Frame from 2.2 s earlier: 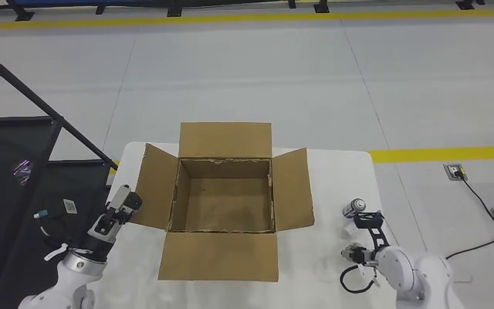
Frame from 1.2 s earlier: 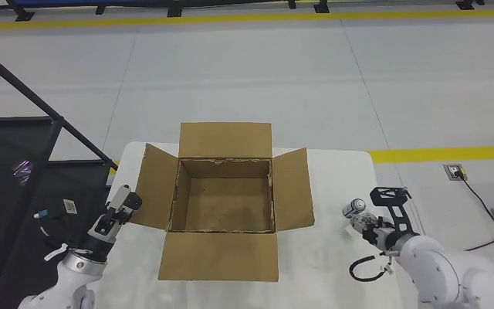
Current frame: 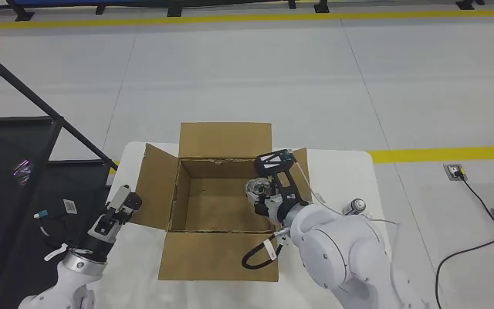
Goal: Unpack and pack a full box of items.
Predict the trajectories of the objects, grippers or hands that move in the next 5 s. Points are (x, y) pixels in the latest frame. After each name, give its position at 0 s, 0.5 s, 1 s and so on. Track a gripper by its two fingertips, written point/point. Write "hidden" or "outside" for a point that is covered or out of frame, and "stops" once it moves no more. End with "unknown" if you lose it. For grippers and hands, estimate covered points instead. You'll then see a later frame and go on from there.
round silver metal part: (259, 189) (235, 187) hidden hidden hidden hidden (222, 209) stops
robot's left gripper: (133, 195)/(125, 187) (133, 195)/(125, 187) (133, 195)/(125, 187) (124, 195)/(115, 185) (121, 195)/(111, 186) (123, 192)/(113, 183) (129, 190)/(121, 180) (140, 189)/(135, 180) (149, 186)/(145, 176) (146, 186)/(141, 175) (141, 184)/(135, 173)
robot's right gripper: (250, 194)/(269, 188) (228, 191)/(245, 184) (210, 203)/(223, 193) (211, 211)/(224, 202) (208, 216)/(233, 199) (188, 201)/(226, 179) (172, 180)/(216, 156) (285, 187)/(343, 187) (342, 222)/(392, 241) (339, 224)/(384, 246) (338, 222)/(374, 243)

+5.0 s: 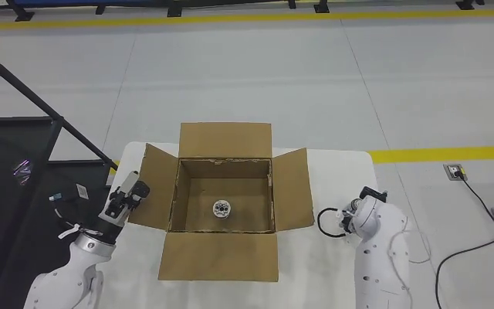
small spray can: (354, 208) (353, 206) (352, 204) (341, 193) (317, 168) (292, 142) hidden hidden hidden hidden (242, 190)
robot's left gripper: (141, 184)/(135, 173) (139, 184)/(133, 173) (138, 186)/(132, 175) (136, 186)/(130, 175) (135, 186)/(129, 175) (135, 191)/(127, 181) (133, 193)/(124, 185) stops
robot's right gripper: (338, 222)/(374, 243) (343, 212)/(376, 239) (334, 192)/(370, 217) (348, 200)/(368, 213) (352, 188)/(362, 195) (285, 142)/(299, 143) (226, 182)/(237, 177) (233, 191)/(244, 187) (218, 190)/(248, 180) (239, 180)/(287, 171) (332, 191)/(381, 215)

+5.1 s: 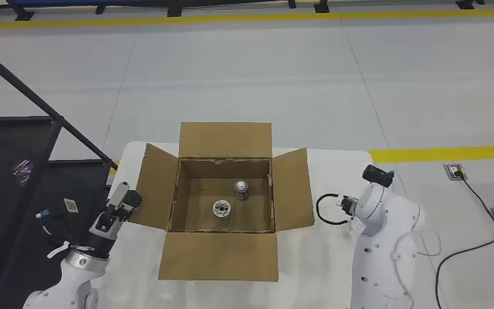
white plastic bottle: (357, 226) (357, 226) (356, 226) (329, 179) (297, 161) (256, 189) (252, 200) stops
robot's left gripper: (133, 193)/(124, 185) (133, 193)/(124, 185) (133, 193)/(124, 185) (133, 193)/(124, 185) (133, 193)/(124, 185) (133, 193)/(124, 185) (133, 193)/(124, 185) (133, 193)/(124, 185) (124, 192)/(117, 182) (131, 196)/(133, 183) (168, 200)/(181, 192)
robot's right gripper: (335, 200)/(380, 225) (337, 214)/(370, 238) (345, 217)/(363, 230) (352, 185)/(359, 190) (258, 155)/(268, 155) (247, 197)/(256, 195) (249, 198)/(259, 196) (242, 198)/(264, 195) (226, 187)/(260, 181) (217, 179)/(266, 173) (284, 167)/(314, 177)

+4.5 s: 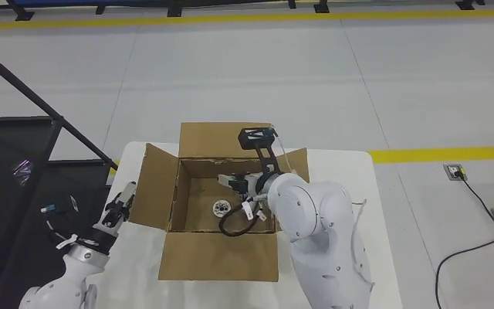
robot's left gripper: (131, 196)/(133, 183) (168, 200)/(181, 192) (187, 202)/(205, 192) (185, 200)/(201, 185) (173, 195)/(182, 179) (144, 224)/(146, 212) (168, 270)/(171, 266) (172, 262)/(171, 266) (175, 238)/(172, 242) (176, 224)/(176, 222) (178, 212)/(189, 205)
robot's right gripper: (217, 179)/(266, 173) (284, 167)/(314, 177) (278, 174)/(300, 181) (230, 183)/(263, 179) (218, 189)/(254, 184) (217, 187)/(252, 178) (218, 173)/(254, 169) (245, 138)/(275, 150) (255, 132)/(278, 150) (255, 127)/(267, 145) (266, 128)/(271, 138)

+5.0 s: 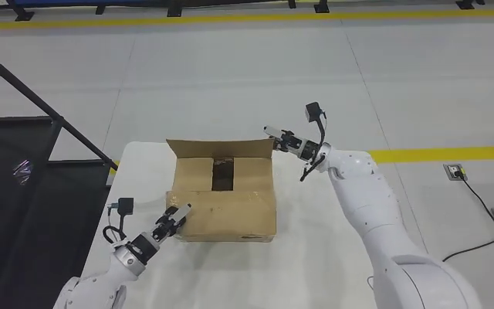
clear tape strip: (147, 204) (147, 204) (147, 204) (147, 204) (147, 204) (147, 204) (147, 204) (141, 201) (117, 197) (112, 187) (128, 180)
robot's left gripper: (178, 212)/(189, 205) (185, 209)/(198, 201) (187, 207)/(200, 198) (180, 199)/(186, 186) (138, 207)/(131, 190) (142, 221)/(133, 196) (155, 213)/(140, 187) (153, 199)/(132, 177) (137, 193)/(114, 176) (137, 186)/(118, 171) (151, 180)/(139, 167)
robot's right gripper: (266, 128)/(271, 138) (259, 149)/(266, 149) (244, 171)/(258, 177) (243, 182)/(256, 191) stops

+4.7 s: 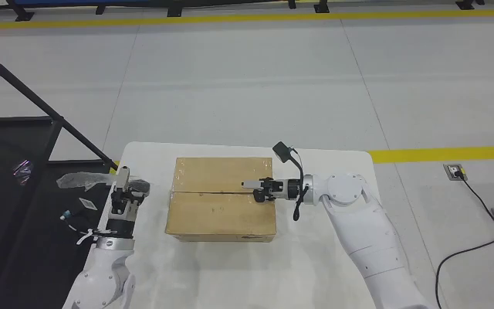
clear tape strip: (110, 182) (139, 178) (169, 174) (186, 169) (186, 171) (188, 171) (192, 181) (196, 189) stops
robot's left gripper: (141, 183)/(124, 168) (159, 179)/(151, 165) (173, 176)/(172, 162) (183, 174)/(187, 160) (167, 168)/(166, 152) (178, 172)/(186, 156) (192, 174)/(204, 164) (195, 173)/(207, 167) (122, 183)/(105, 171) (129, 200)/(107, 188) (138, 202)/(120, 189)
robot's right gripper: (243, 183)/(257, 193) (243, 183)/(256, 192) (251, 181)/(263, 188) (256, 183)/(268, 189) (257, 183)/(268, 190) (259, 184)/(269, 191) (261, 185)/(270, 193) (258, 185)/(269, 192) (239, 177)/(263, 178) (208, 184)/(245, 165) (201, 195)/(238, 168)

